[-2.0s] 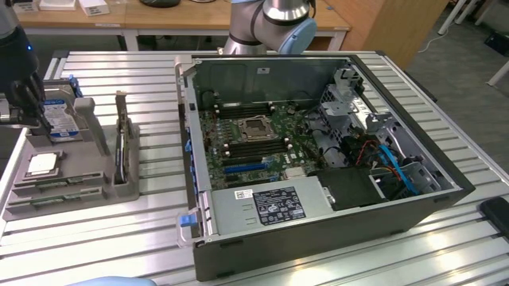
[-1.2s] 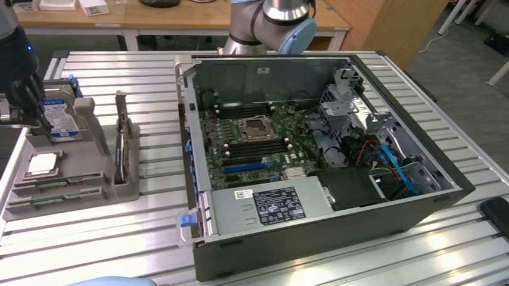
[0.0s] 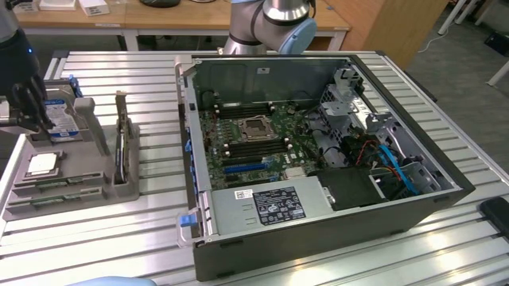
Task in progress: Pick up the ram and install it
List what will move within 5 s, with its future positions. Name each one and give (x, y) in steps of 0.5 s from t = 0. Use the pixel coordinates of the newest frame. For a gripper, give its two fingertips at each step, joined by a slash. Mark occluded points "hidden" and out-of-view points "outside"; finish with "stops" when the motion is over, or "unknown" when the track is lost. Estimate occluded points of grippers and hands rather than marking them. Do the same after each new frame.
gripper: (43, 130)/(41, 139) (44, 135)/(41, 144) (44, 140)/(41, 150) (43, 147)/(41, 157) (45, 152)/(42, 162) (47, 155)/(45, 165) (49, 159)/(47, 168) (51, 162)/(49, 172) (53, 166)/(51, 176) (55, 170)/(53, 180) (55, 170)/(53, 180)

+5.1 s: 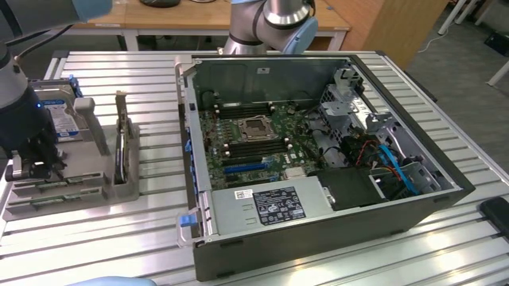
gripper: (55, 170)/(53, 180) (55, 173)/(52, 183) (54, 177)/(51, 187) (53, 179)/(51, 189) (54, 180)/(51, 190) (55, 182)/(53, 192) (56, 184)/(54, 194) (57, 186)/(54, 196) stops

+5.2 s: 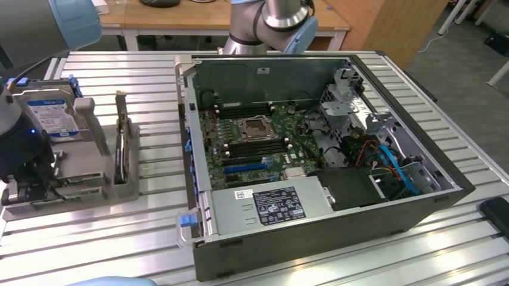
gripper: (52, 188)/(50, 199) (51, 189)/(49, 199) (52, 190)/(50, 200) (52, 190)/(50, 200) (52, 191)/(50, 201) (52, 193)/(50, 203) (56, 194)/(54, 204) (60, 193)/(58, 203) stops

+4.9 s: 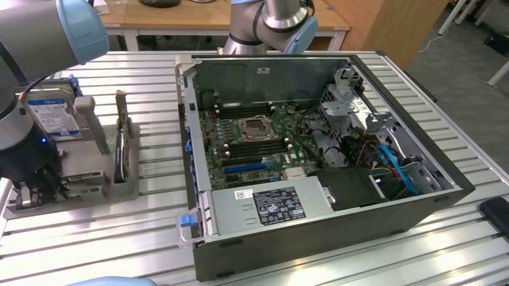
green RAM stick: (56, 198) (56, 197) (56, 197) (56, 197) (56, 197) (55, 196) (54, 195) (53, 193) (52, 192) stops

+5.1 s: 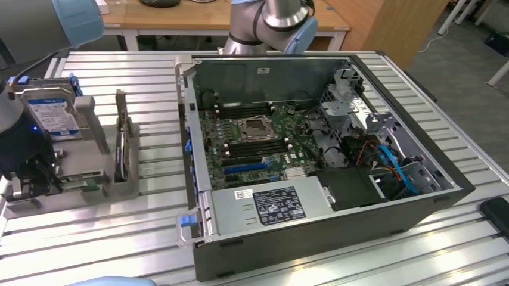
green RAM stick: (49, 189) (48, 187) (47, 186) (47, 186) (46, 185) (46, 185) (45, 184) (45, 184) (43, 182) stops
gripper: (54, 190)/(53, 192) (53, 189)/(52, 191) (52, 188)/(52, 190) (51, 187)/(51, 189) (51, 186)/(51, 188) (50, 186)/(50, 188) (50, 185)/(49, 187) (49, 184)/(49, 186) (48, 183)/(47, 185) stops

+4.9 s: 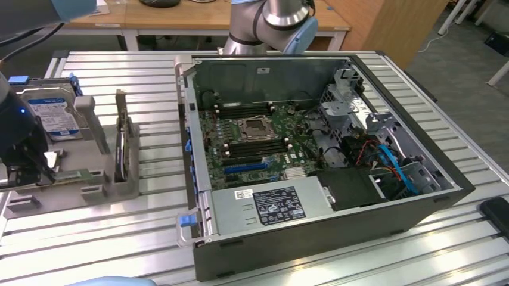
green RAM stick: (41, 180) (40, 179) (39, 177) (38, 176) (37, 175) (36, 173) (34, 171) (33, 169) (31, 167) (29, 164) (27, 162)
gripper: (46, 180)/(45, 182) (45, 179)/(44, 181) (44, 178)/(43, 180) (43, 176)/(42, 178) (41, 175)/(40, 177) (39, 173)/(39, 175) (37, 171)/(37, 173) (36, 168)/(35, 170) (33, 166)/(33, 168) (31, 163)/(30, 165) (29, 161)/(28, 163)

